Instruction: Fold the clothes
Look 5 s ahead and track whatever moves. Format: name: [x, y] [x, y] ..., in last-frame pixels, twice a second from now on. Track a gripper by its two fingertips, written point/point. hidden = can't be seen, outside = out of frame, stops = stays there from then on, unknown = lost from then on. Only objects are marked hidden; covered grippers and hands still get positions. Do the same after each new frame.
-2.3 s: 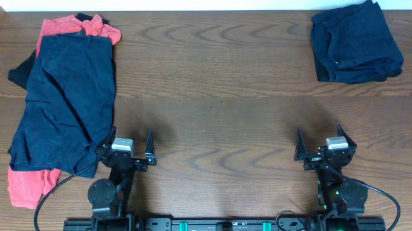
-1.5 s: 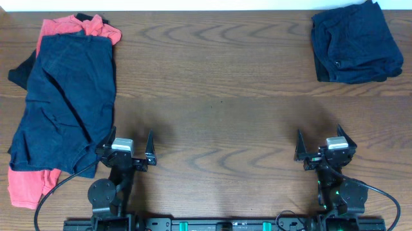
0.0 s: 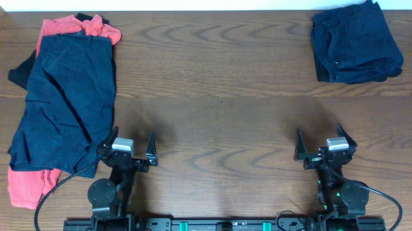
navy blue shorts: [68, 105] [68, 105] [68, 105] [68, 105] [68, 105] [68, 105] [68, 98] [134, 98] [188, 101] [198, 103] [201, 104]
robot's left gripper: [120, 127]/[155, 133] [119, 107]/[154, 113] [121, 81]/[154, 85] [57, 57]/[92, 49] [29, 85]/[58, 70] [47, 86]/[48, 85] [82, 47]/[83, 47] [227, 60]/[228, 60] [273, 94]/[281, 97] [205, 62]/[235, 64] [167, 92]/[197, 91]
robot's right gripper: [298, 129]/[335, 123] [304, 108]/[343, 102] [287, 67]/[318, 63] [274, 67]/[300, 65] [274, 74]/[297, 72] [279, 72]/[292, 70] [281, 69]/[292, 67] [296, 69]/[307, 70] [322, 70]/[335, 72] [303, 76]/[322, 76] [271, 124]/[296, 126]

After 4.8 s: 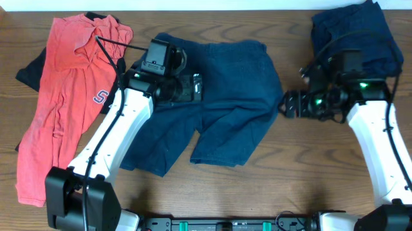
navy blue shorts: [201, 104] [201, 104] [201, 104] [201, 105] [202, 106] [203, 107] [204, 108] [205, 108] [207, 111] [210, 115] [213, 119]
robot's left gripper: [176, 88]/[206, 88] [162, 90]/[193, 89] stops
robot's right gripper: [278, 108]/[303, 110] [253, 147]/[269, 147] [236, 153]/[254, 151] [266, 164]/[266, 164] [274, 141]/[274, 141] [240, 158]/[264, 150] [267, 157]/[290, 159] [254, 164]/[268, 167] [274, 178]/[274, 178] [296, 159]/[302, 159] [289, 143]/[315, 143]

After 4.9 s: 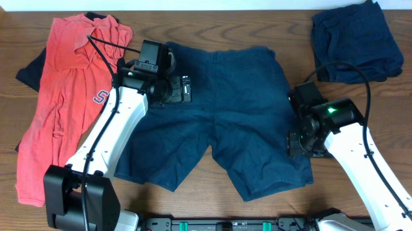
navy blue shorts: [213, 119] [213, 119] [213, 119] [216, 110] [219, 101] [220, 97] [219, 101] [215, 109] [210, 117] [212, 115] [212, 111]
robot's left gripper: [161, 90]/[192, 89] [161, 88]/[192, 89] [159, 84]/[189, 88] [159, 83]/[189, 86] [145, 68]/[173, 70] [137, 69]/[161, 68] [154, 75]/[154, 75] [140, 112]/[142, 111] [112, 122]/[142, 112] [99, 97]/[133, 86] [99, 89]/[132, 79]
robot's right gripper: [292, 149]/[318, 149] [261, 124]/[286, 124] [256, 119]/[280, 119] [261, 69]/[284, 72] [236, 71]/[261, 72] [225, 76]/[253, 70] [230, 81]/[250, 77] [237, 83]/[258, 81] [240, 107]/[264, 105] [220, 132]/[242, 124] [220, 117]/[245, 106]

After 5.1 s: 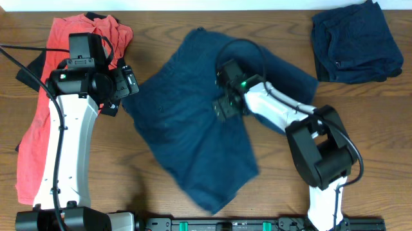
navy blue shorts: [212, 110] [218, 76] [220, 77] [219, 80] [216, 84] [214, 88] [214, 89] [214, 89] [214, 89] [213, 90] [207, 87]
robot's left gripper: [99, 89]/[132, 79] [103, 92]/[135, 82] [115, 99]/[144, 95] [128, 99]/[146, 92] [139, 113]/[139, 113] [136, 115]/[136, 115] [142, 121]/[143, 121] [142, 118]/[142, 118] [141, 118]/[142, 117] [139, 115]/[139, 115] [128, 112]/[129, 112]
robot's right gripper: [220, 109]/[244, 98] [229, 77]/[251, 65] [233, 89]/[256, 78] [243, 101]/[271, 104] [264, 115]/[265, 116] [262, 143]/[273, 145] [247, 169]/[268, 170] [264, 173]/[281, 180] [259, 167]/[278, 175] [269, 179]/[269, 179] [283, 137]/[283, 137]

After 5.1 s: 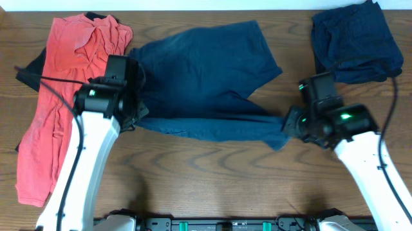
navy blue shorts: [205, 87] [209, 100] [222, 111] [223, 107] [214, 102] [208, 101] stops
robot's left gripper: [129, 113]/[130, 113] [128, 132]/[129, 131] [133, 136]/[134, 136] [134, 110]/[134, 110] [131, 93]/[132, 92] [122, 88]/[133, 78] [115, 97]/[142, 83] [110, 101]/[141, 91] [97, 105]/[128, 94] [115, 119]/[142, 109] [125, 118]/[149, 108]
robot's right gripper: [292, 126]/[292, 126] [312, 123]/[312, 123] [318, 108]/[318, 108] [291, 63]/[291, 63] [276, 54]/[276, 54] [267, 60]/[274, 61] [261, 63]/[279, 64] [260, 73]/[260, 73] [257, 83]/[257, 83] stops

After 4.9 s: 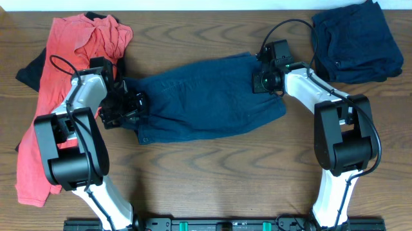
navy blue shorts: [204, 101] [209, 99] [205, 108] [186, 101] [180, 97] [183, 96] [194, 95] [204, 95] [210, 98] stops
robot's left gripper: [122, 120]/[147, 110] [148, 109]/[149, 109] [139, 119]/[140, 118] [125, 102]/[126, 102] [120, 92]/[121, 91] [125, 89]/[126, 88] [173, 72]/[174, 72] [208, 70]/[209, 70] [223, 82]/[224, 82] [212, 82]/[239, 78] [191, 67]/[220, 61]
robot's right gripper: [257, 84]/[257, 84] [257, 84]/[257, 84] [245, 87]/[245, 87] [240, 95]/[241, 95] [234, 89]/[234, 89] [232, 97]/[232, 97] [232, 97]/[232, 97] [232, 97]/[232, 97] [232, 97]/[232, 97] [234, 97]/[234, 97] [237, 96]/[237, 96]

